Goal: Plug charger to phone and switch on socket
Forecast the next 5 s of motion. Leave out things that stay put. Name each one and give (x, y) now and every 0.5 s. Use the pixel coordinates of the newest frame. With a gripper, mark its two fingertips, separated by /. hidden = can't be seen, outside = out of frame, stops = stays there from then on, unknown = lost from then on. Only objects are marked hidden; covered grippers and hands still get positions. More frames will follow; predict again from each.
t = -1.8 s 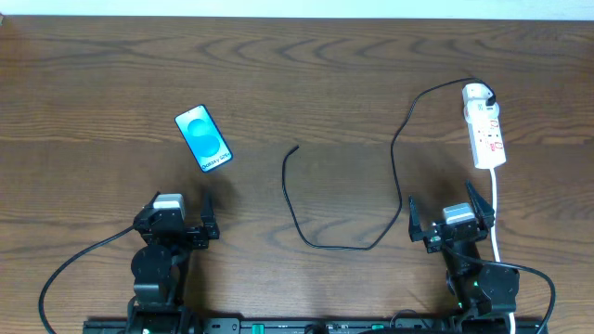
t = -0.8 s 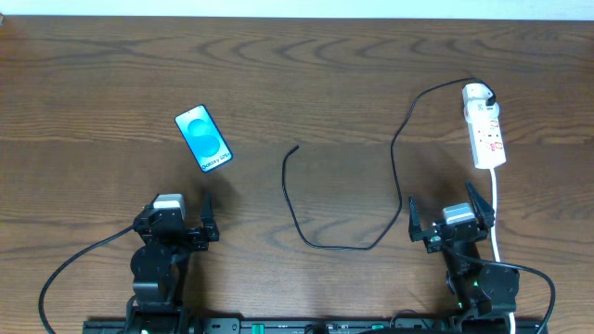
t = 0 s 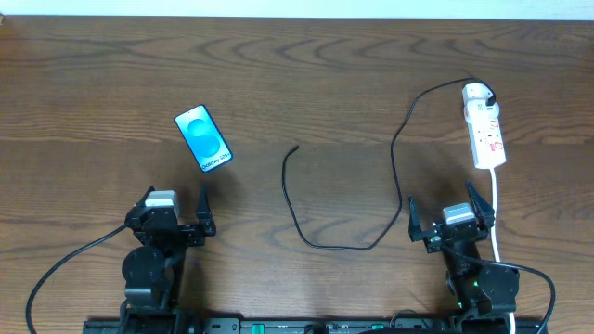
robot's left gripper: (155, 189)/(202, 188) (153, 187)/(201, 186) (153, 187)/(201, 186) (148, 181)/(198, 179) (151, 164)/(201, 165) (163, 132)/(212, 135) (168, 103)/(215, 105) (176, 77)/(222, 78) (186, 85)/(229, 85) (180, 85)/(223, 81) (166, 108)/(203, 88)

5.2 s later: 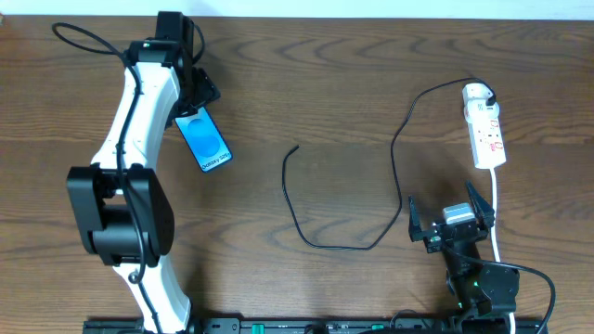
blue-screen smartphone: (203, 138) (203, 138) (203, 138) (203, 138) (203, 138) (203, 138) (204, 143) (205, 143) (210, 135) (213, 135) (216, 134)
robot's left gripper: (169, 115)/(203, 97) (174, 128)/(211, 108) (180, 136)/(216, 117) (183, 144)/(217, 124) (187, 148)/(222, 129) (191, 147)/(218, 132) (193, 156)/(218, 142) (190, 151)/(217, 136) (199, 144)/(225, 127) (205, 144)/(229, 125) (206, 145)/(229, 125)

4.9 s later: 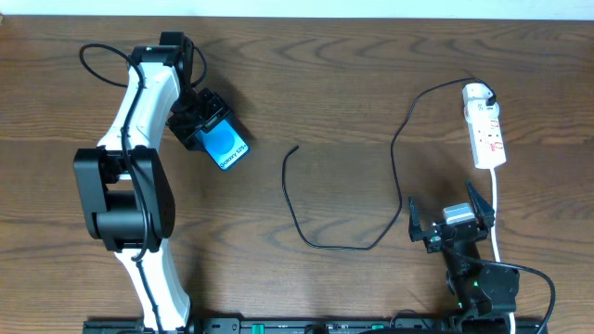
blue-screen smartphone: (215, 135) (218, 133) (219, 132) (222, 131) (228, 129) (236, 126) (239, 125) (239, 125) (239, 125) (241, 124) (252, 119)
robot's left gripper: (205, 145)/(229, 125) (209, 144)/(231, 122) (211, 143)/(231, 120) (213, 143)/(233, 119) (222, 142)/(239, 116) (231, 141)/(247, 113) (234, 140)/(249, 112) (234, 140)/(249, 112) (234, 140)/(249, 112) (238, 140)/(252, 111) (251, 135)/(261, 104)
robot's right gripper: (412, 198)/(464, 184) (412, 198)/(464, 184) (412, 198)/(464, 184) (411, 199)/(463, 184) (411, 197)/(462, 185) (406, 199)/(454, 186) (402, 192)/(449, 177) (391, 174)/(434, 155) (379, 169)/(417, 149) (378, 149)/(406, 134) (373, 127)/(395, 117)

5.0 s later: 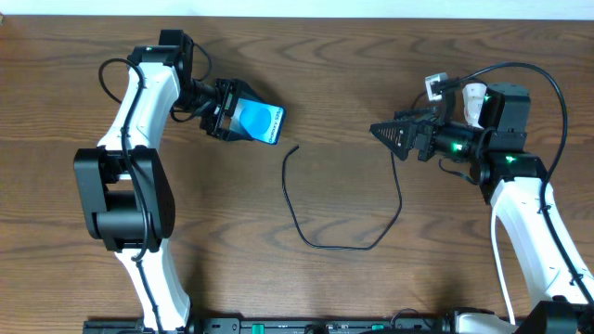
blue-screen smartphone: (252, 119) (264, 115) (267, 112) (269, 110) (265, 113) (263, 116) (264, 120) (264, 125) (267, 126) (272, 124) (277, 122)
robot's left gripper: (251, 135)/(261, 104) (260, 131)/(268, 98) (264, 129)/(270, 95) (266, 128)/(271, 94) (265, 128)/(271, 94) (257, 136)/(266, 104) (254, 140)/(264, 110) stops
robot's right gripper: (373, 127)/(395, 117) (377, 126)/(403, 123) (384, 121)/(413, 125) (379, 124)/(408, 128) (380, 123)/(410, 128) (361, 121)/(388, 125) (298, 106)/(323, 107) (270, 124)/(289, 124) (264, 132)/(279, 134) (266, 130)/(273, 131) (271, 130)/(271, 130)

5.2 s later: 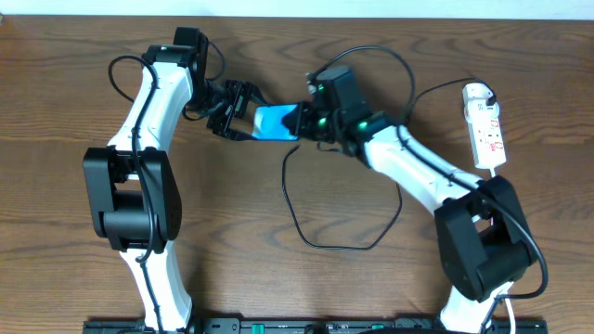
blue-screen smartphone: (279, 122) (281, 102) (282, 83) (283, 64) (283, 53) (283, 45) (281, 42) (282, 36) (282, 29) (279, 28) (278, 25)
robot's left gripper: (256, 138)/(267, 108) (268, 99)/(279, 72) (271, 84)/(280, 59) (273, 71)/(279, 53) (276, 49)/(278, 41) (276, 35)/(277, 31) (273, 34)/(274, 29) (274, 27)/(274, 24) (275, 8)/(275, 6) stops
robot's right gripper: (283, 124)/(283, 124) (305, 78)/(305, 78) (297, 64)/(297, 64) (290, 67)/(290, 67) (293, 57)/(293, 57) (291, 54)/(291, 54) (284, 56)/(284, 56) (282, 54)/(282, 55) (279, 45)/(279, 46) (275, 46)/(276, 46) (264, 56)/(270, 67)

